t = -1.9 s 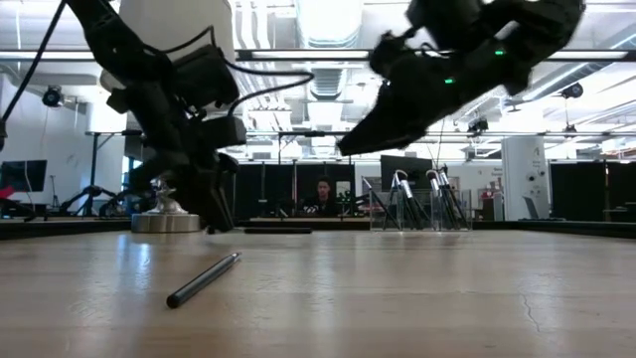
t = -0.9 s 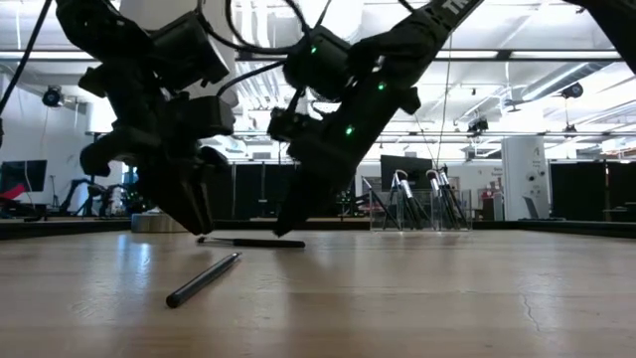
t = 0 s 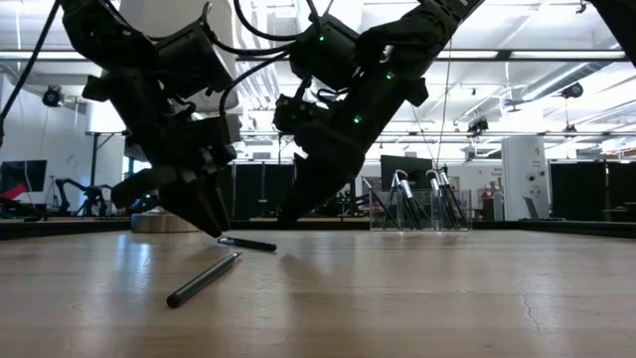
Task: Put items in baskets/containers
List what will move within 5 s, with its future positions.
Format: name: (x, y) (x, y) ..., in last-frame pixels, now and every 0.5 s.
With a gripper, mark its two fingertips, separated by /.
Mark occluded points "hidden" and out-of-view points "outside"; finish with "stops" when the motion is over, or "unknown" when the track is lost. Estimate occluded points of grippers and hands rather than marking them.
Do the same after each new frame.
black makeup brush: (246, 244) (251, 244) (254, 245) (258, 245) (263, 237) (279, 225) hidden hidden hidden hidden (385, 203)
robot's left gripper: (223, 228)/(216, 233) (223, 233)/(216, 236) (219, 250)/(212, 252) (213, 245)/(213, 245) (215, 231)/(215, 231) (227, 221)/(227, 221) (227, 217)/(227, 217) (229, 145)/(229, 145) (207, 83)/(207, 83) (207, 91)/(207, 91) (208, 102)/(208, 102)
robot's right gripper: (281, 222)/(284, 221) (282, 223)/(286, 222) (282, 223)/(285, 222) (267, 214)/(274, 216) (258, 225)/(272, 228) (250, 231)/(267, 239) (259, 239)/(261, 240) (267, 215)/(267, 215) (325, 96)/(325, 96) (351, 139)/(352, 139) (363, 164)/(364, 165)

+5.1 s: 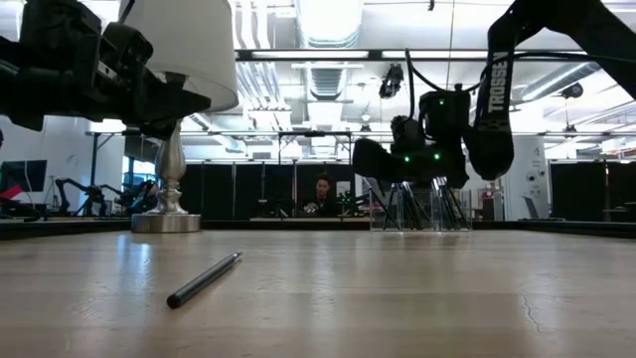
thin black makeup brush: (204, 279) (204, 279) (204, 279) (204, 279) (204, 279) (190, 271) (168, 257) (168, 255) (173, 257) (166, 258) (162, 258)
robot's left gripper: (208, 102)/(208, 102) (208, 102)/(208, 102) (207, 112)/(207, 112) (207, 156)/(207, 156) (229, 214)/(230, 212) (223, 242)/(235, 240) (192, 248)/(199, 253) (173, 281)/(169, 286) (219, 260)/(215, 266) (217, 272)/(214, 275) (217, 262)/(217, 263)
robot's right gripper: (364, 167)/(365, 167) (367, 172)/(373, 174) (366, 167)/(373, 167) (378, 135)/(378, 135) (388, 128)/(388, 128) (394, 114)/(394, 114) (399, 106)/(399, 107) (399, 106)/(399, 106) (398, 105)/(399, 106) (398, 105)/(399, 106) (404, 100)/(404, 100)

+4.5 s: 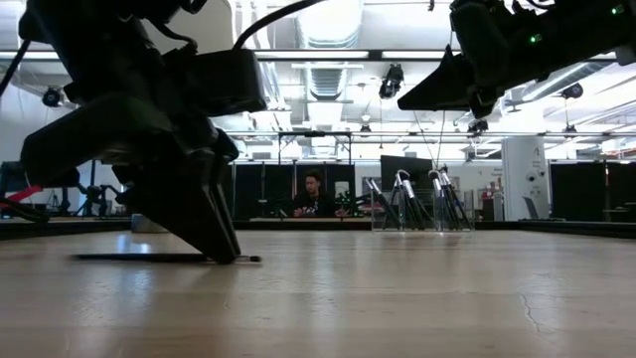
thin black makeup brush: (166, 258) (162, 258) (169, 258) (185, 255) (179, 255) (185, 255) (196, 255) (207, 256) (207, 256) (216, 255) (229, 255)
robot's left gripper: (217, 271)/(214, 274) (215, 267)/(215, 267) (228, 191)/(228, 191) (234, 220)/(231, 222) (252, 247)/(249, 250) (258, 222)/(258, 225) (193, 219)/(193, 223) (183, 231)/(177, 238) (173, 240)/(181, 238) (203, 232)/(211, 229) (221, 214)/(229, 210)

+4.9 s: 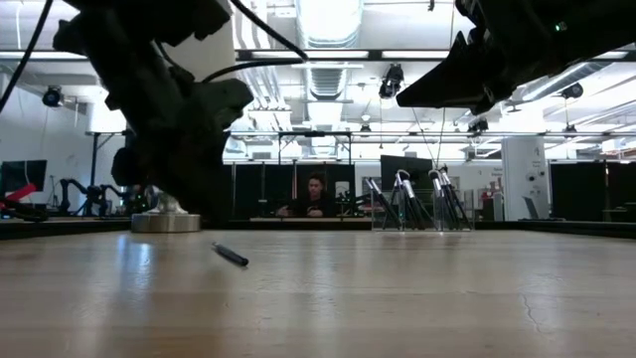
thin black makeup brush: (230, 255) (229, 255) (230, 255) (229, 255) (217, 255) (218, 253) (220, 253) (223, 252) (224, 249) (220, 255) (218, 254)
robot's left gripper: (219, 215)/(227, 211) (167, 228)/(167, 229) (228, 237)/(228, 237) (195, 220)/(195, 220) (226, 240)/(226, 240) (215, 239)/(215, 239) (245, 210)/(245, 210) (265, 197)/(269, 195) (281, 220)/(286, 221) (285, 243)/(290, 245) (276, 252)/(279, 254)
robot's right gripper: (397, 102)/(397, 102) (352, 92)/(352, 93) (310, 113)/(311, 113) (323, 123)/(324, 123) (322, 116)/(322, 116) (326, 120)/(326, 120) (328, 122)/(329, 122) (339, 125)/(339, 125) (353, 114)/(353, 115) stops

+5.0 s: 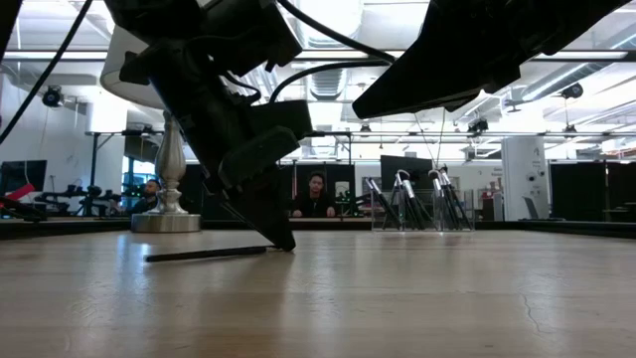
thin black makeup brush: (218, 254) (194, 249) (225, 195) (257, 113) (266, 88) (269, 77) (295, 77) (321, 78) (342, 117) (363, 156) (384, 196)
robot's left gripper: (276, 252)/(279, 254) (269, 241)/(269, 241) (292, 165)/(292, 165) (302, 49)/(302, 49) outside outside outside (252, 6)/outside (216, 72)/(216, 72) (219, 71)/(219, 71) (209, 84)/(209, 84)
robot's right gripper: (357, 113)/(357, 113) (365, 118)/(365, 118) (390, 131)/(390, 131) (354, 103)/(356, 113) (287, 31)/(294, 53) (279, 13)/(281, 22) (274, 25)/(274, 26) (309, 65)/(310, 65) (368, 114)/(369, 114) (376, 152)/(376, 152) (374, 164)/(378, 166)

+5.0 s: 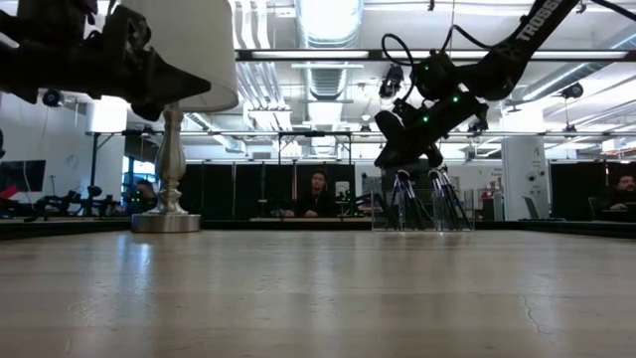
robot's left gripper: (209, 84)/(209, 84) (186, 74)/(186, 74) (171, 100)/(171, 100) (170, 103)/(170, 103) (171, 118)/(171, 118) stops
robot's right gripper: (374, 164)/(378, 166) (380, 137)/(382, 138) (427, 103)/(427, 103) (478, 97)/(478, 97) (484, 113)/(484, 113) (479, 136)/(479, 136) (479, 144)/(479, 144) stops

